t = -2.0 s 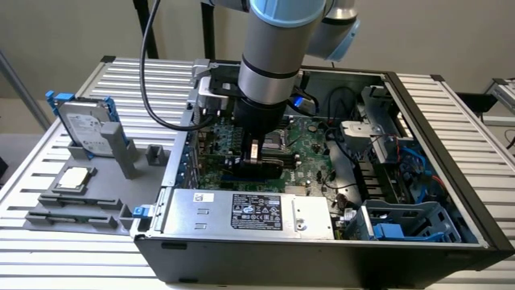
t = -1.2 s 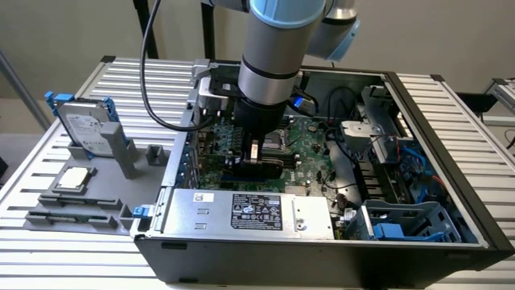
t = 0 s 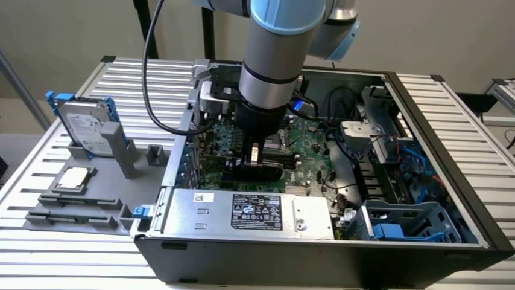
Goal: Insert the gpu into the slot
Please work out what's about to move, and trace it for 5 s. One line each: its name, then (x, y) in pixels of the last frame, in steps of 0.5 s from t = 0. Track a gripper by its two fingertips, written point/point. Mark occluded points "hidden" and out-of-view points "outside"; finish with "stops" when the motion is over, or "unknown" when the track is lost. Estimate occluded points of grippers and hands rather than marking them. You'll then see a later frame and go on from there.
gripper: (245, 164)/(245, 171) (245, 162)/(245, 171) (245, 160)/(245, 169) (245, 159)/(245, 168) (245, 154)/(245, 167) (245, 149)/(245, 162) (241, 152)/(241, 160) (240, 154)/(240, 154) stops

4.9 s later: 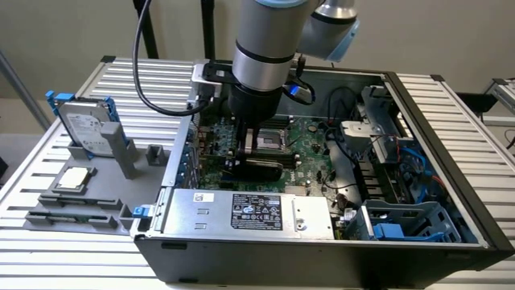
gripper: (240, 157)/(240, 157) (240, 158)/(240, 159) (240, 157)/(240, 157) (240, 152)/(240, 152) (236, 154)/(236, 154) (232, 157)/(232, 158) (226, 159)/(226, 159) (218, 158)/(218, 158) (213, 156)/(213, 156) (209, 153)/(209, 153) (207, 152)/(207, 152)

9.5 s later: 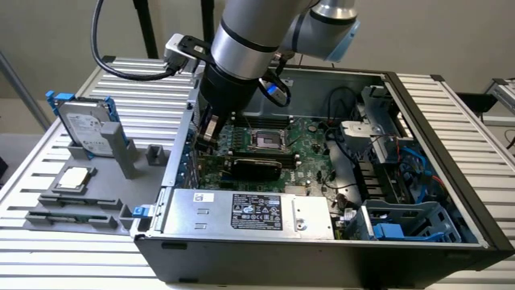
gripper: (201, 146)/(201, 147) (201, 145)/(201, 145) (201, 145)/(201, 145) (200, 145)/(200, 145) (199, 144)/(199, 145) (199, 145)/(199, 145) (199, 144)/(199, 144) (203, 142)/(203, 143) (209, 143)/(208, 143) (216, 143)/(216, 143) (224, 142)/(224, 143)

